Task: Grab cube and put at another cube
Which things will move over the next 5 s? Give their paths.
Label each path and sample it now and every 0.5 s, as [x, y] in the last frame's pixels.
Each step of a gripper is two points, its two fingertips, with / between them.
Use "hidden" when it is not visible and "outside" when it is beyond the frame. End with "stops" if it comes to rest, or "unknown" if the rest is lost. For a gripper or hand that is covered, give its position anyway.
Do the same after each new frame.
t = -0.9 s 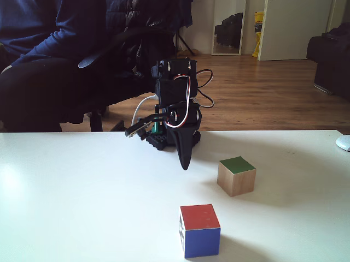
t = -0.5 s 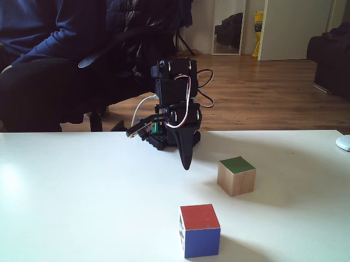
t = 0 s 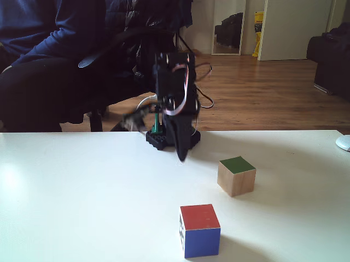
wooden cube with green face: [236, 176] [236, 176] [236, 176] [236, 176] [236, 176] [235, 175] [232, 169] [226, 158] [215, 177] [201, 186] [198, 191]
black robot gripper: [182, 161]/[181, 158] [212, 132]/[198, 141] [225, 145]/[207, 145] [238, 158]/[217, 150] [246, 176]/[223, 160] [248, 182]/[227, 165] [243, 176]/[226, 160] [234, 162]/[222, 152] [220, 185]/[213, 170] [205, 194]/[201, 178] [201, 201]/[198, 184]

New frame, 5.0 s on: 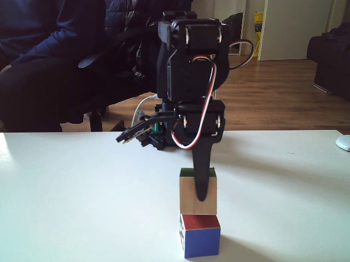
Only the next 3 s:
wooden cube with green face: [198, 191] [199, 194] [200, 198] stops
black robot gripper: [201, 201]/[198, 184] [202, 201]/[199, 183] [202, 200]/[199, 183] [211, 147]/[206, 144] [216, 85]/[210, 99] [197, 127]/[194, 132] [178, 169]/[178, 165]

